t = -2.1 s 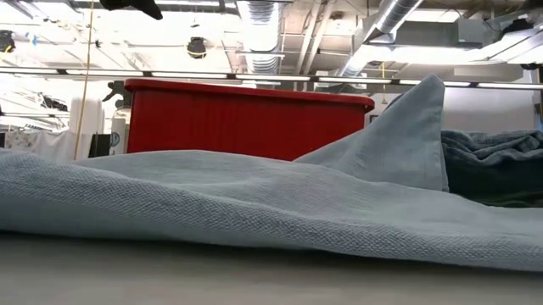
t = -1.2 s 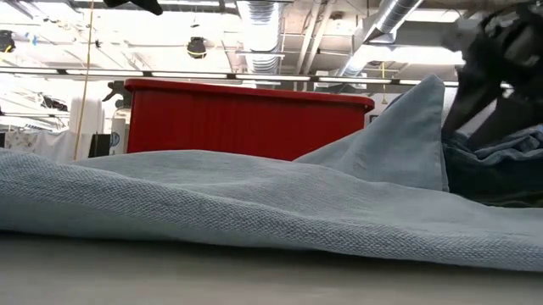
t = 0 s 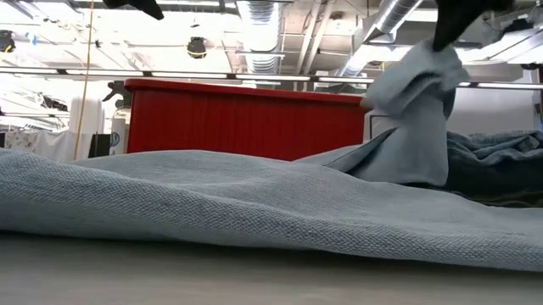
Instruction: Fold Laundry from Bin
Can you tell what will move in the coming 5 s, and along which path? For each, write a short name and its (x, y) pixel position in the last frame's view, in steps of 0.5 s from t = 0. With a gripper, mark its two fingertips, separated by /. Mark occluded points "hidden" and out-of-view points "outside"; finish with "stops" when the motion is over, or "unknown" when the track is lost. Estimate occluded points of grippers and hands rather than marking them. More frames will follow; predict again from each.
light blue jeans: (273, 197) (271, 197) (275, 195) (278, 193) (284, 190) (286, 191) (287, 191) (287, 191) (287, 191) (286, 190) (280, 187)
robot's left gripper: (163, 17)/outside (168, 22)/(168, 2) (166, 21)/(168, 0) (193, 20)/outside (213, 13)/outside (234, 9)/outside (318, 46)/(332, 31) (374, 83)/(388, 81) (375, 107)/(385, 110) (370, 116)/(371, 116) (309, 81)/(309, 81)
robot's right gripper: (443, 49)/(444, 49) (429, 51)/(429, 51) (373, 29)/(372, 29) outside outside/(539, 49) (475, 72)/(472, 71) (468, 73)/(465, 71) (471, 72)/(467, 71) (470, 72)/(467, 71) (467, 73)/(464, 72) (437, 93)/(436, 92)

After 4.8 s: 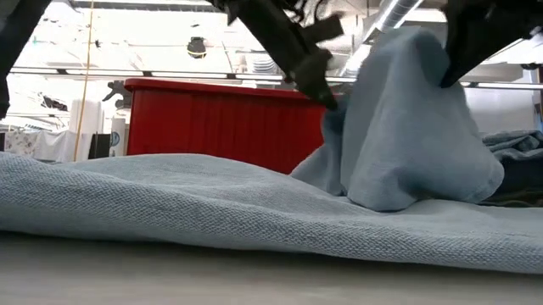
light blue jeans: (285, 188) (273, 186) (265, 189) (265, 190) (266, 191) (265, 199) (266, 202) (270, 202) (272, 201) (275, 200) (277, 199)
robot's left gripper: (337, 105)/(337, 105) (280, 59)/(280, 59) (257, 72)/(257, 72) (292, 48)/(292, 48) (300, 48)/(300, 48) (317, 61)/(317, 61) (289, 88)/(289, 88) (266, 39)/(266, 39) outside outside outside
robot's right gripper: (450, 80)/(448, 79) (407, 102)/(407, 101) (359, 47)/(359, 47) (375, 13)/(376, 13) (378, 24)/(379, 23) (392, 27)/(393, 27) (385, 53)/(386, 53) (457, 86)/(459, 85) (489, 80)/(493, 81) (495, 82)/(504, 83) (497, 76)/(516, 82)

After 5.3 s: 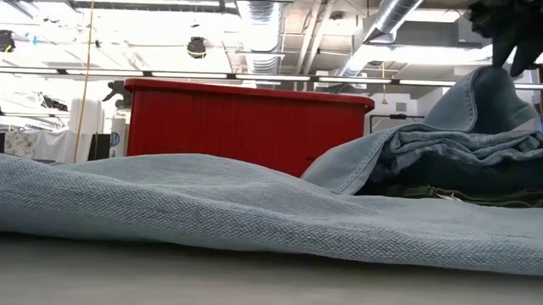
light blue jeans: (278, 199) (278, 199) (278, 199) (278, 199) (278, 199) (278, 199) (280, 198) (290, 193) stops
robot's left gripper: outside outside outside outside outside outside outside (211, 71)/(215, 63) (133, 99)/(143, 101) (105, 127)/(112, 132) (109, 147)/(119, 149)
robot's right gripper: (504, 65)/(524, 73) outside (392, 90)/(399, 92) (406, 125)/(409, 131) (411, 142)/(413, 147) (407, 146)/(407, 150) (411, 141)/(411, 141) (405, 83)/(405, 83) (414, 74)/(414, 74) stops

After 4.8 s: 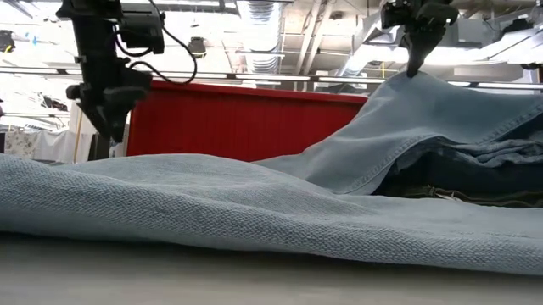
light blue jeans: (292, 191) (292, 191) (292, 191) (289, 191) (284, 189) (280, 180) (271, 181) (270, 184) (266, 166) (276, 155) (278, 148)
robot's left gripper: (109, 138)/(119, 141) (102, 161)/(109, 164) (97, 179)/(101, 180) (99, 178)/(100, 178) (108, 144)/(108, 144) (100, 112)/(100, 112) (70, 107)/(71, 107) (67, 107)/(67, 107) (86, 72)/(86, 72) (76, 75)/(76, 74) (72, 59)/(72, 59)
robot's right gripper: (412, 74)/(412, 74) (410, 73)/(410, 73) (410, 73)/(410, 73) (410, 73)/(410, 73) (410, 72)/(410, 72) (419, 38)/(418, 39) (440, 63)/(440, 63) (443, 85)/(443, 85) (418, 42)/(418, 41) outside (483, 3)/(483, 3)

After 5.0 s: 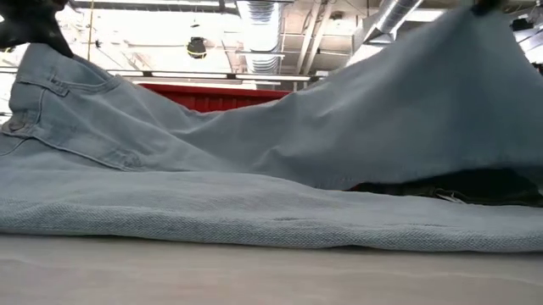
light blue jeans: (278, 148) (270, 146) (269, 151) (273, 146) (269, 142) (260, 148) (257, 152) (258, 156) (266, 162) (273, 169) (277, 171)
robot's left gripper: (72, 59)/(72, 59) (55, 28)/(55, 27) (30, 10)/(30, 10) (43, 9)/(43, 9) outside outside outside outside outside (98, 51)/(84, 38) (111, 75)/(97, 66)
robot's right gripper: (483, 3)/(483, 3) outside (528, 40)/(529, 40) outside outside outside outside outside outside stops

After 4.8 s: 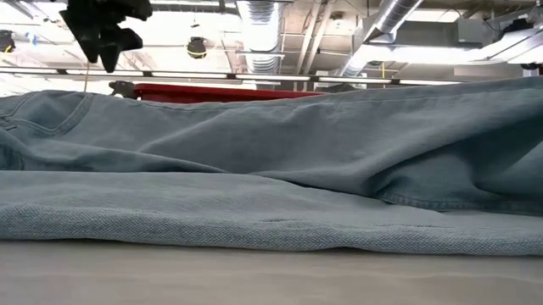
light blue jeans: (277, 171) (277, 171) (277, 171) (277, 172) (277, 170) (279, 163) (278, 152) (271, 139) (269, 135) (274, 134) (275, 130)
robot's left gripper: (110, 72)/(95, 63) (105, 85)/(90, 75) (107, 100)/(90, 92) (100, 110)/(84, 104) (72, 127)/(61, 125) (88, 105)/(88, 105) (85, 77)/(85, 77) (78, 39)/(78, 39) (26, 24)/(26, 24) outside outside

